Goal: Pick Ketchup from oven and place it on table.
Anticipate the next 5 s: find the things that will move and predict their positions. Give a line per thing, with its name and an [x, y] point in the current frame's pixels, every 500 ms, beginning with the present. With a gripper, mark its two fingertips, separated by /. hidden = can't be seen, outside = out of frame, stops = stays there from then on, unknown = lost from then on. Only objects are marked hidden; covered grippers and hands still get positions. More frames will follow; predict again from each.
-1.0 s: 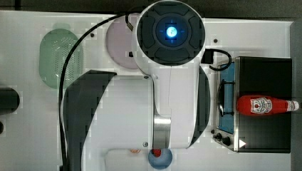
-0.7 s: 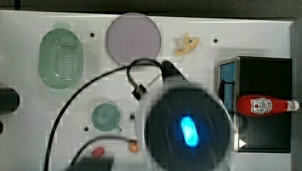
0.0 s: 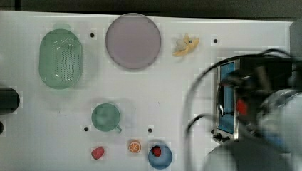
red ketchup bottle: [265, 105] [265, 105] [265, 105] hidden [269, 104] [276, 97] [228, 78] [179, 59] [161, 82] [169, 90] [174, 90]
gripper: [243, 120]/[228, 86] [273, 130]/[268, 102] [268, 116]/[267, 91] [256, 113]/[254, 90] [259, 114]/[259, 96] [270, 109]/[268, 90] [260, 82]/[252, 57] [166, 68]/[149, 50] [144, 97]/[131, 86] [160, 104]/[150, 93] [166, 106]/[154, 92]

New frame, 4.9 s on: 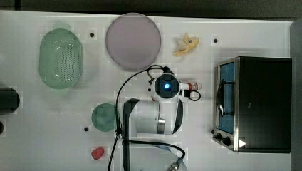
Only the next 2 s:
red ketchup bottle: [176, 88] [168, 94] hidden [168, 94] [168, 94]
gripper: [167, 102]/[157, 89] [162, 109]/[148, 95] [163, 100]/[147, 83] [181, 82]/[157, 54] [179, 89]/[155, 59]

